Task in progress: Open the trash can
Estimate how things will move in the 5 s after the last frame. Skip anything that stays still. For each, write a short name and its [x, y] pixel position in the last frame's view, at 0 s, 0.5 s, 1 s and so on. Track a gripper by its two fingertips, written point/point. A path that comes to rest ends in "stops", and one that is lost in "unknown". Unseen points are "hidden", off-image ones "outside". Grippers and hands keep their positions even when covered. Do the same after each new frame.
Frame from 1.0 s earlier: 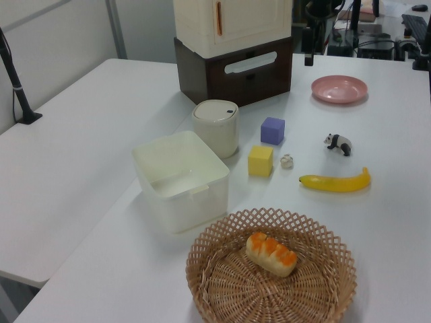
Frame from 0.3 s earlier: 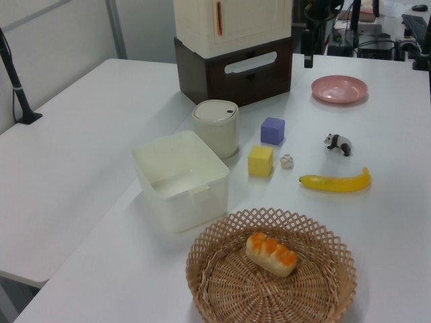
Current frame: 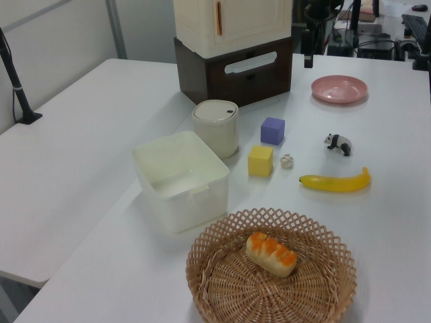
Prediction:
gripper: [318, 55]/[309, 68] [318, 55]/[309, 67] [319, 53]/[310, 65] [319, 51]/[310, 64] [319, 52]/[310, 64] [311, 50]/[301, 63] [297, 57]/[290, 65] [262, 55]/[260, 57] [216, 72]/[214, 73] [208, 98]/[205, 100] [218, 112]/[216, 114]

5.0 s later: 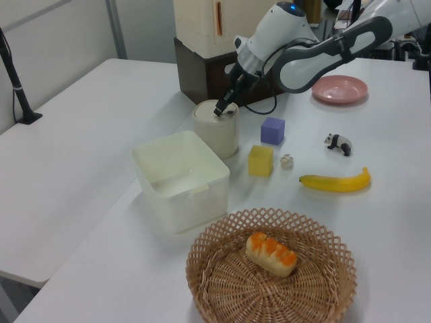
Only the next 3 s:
cream trash can lid: [215, 110] [211, 103] [202, 95] stops
gripper: [218, 112]/[216, 114] [217, 93]/[215, 95] [221, 32]/[216, 35] [239, 34]/[224, 40] [282, 48]/[268, 58] [311, 64]/[298, 77] [312, 67]/[300, 80]

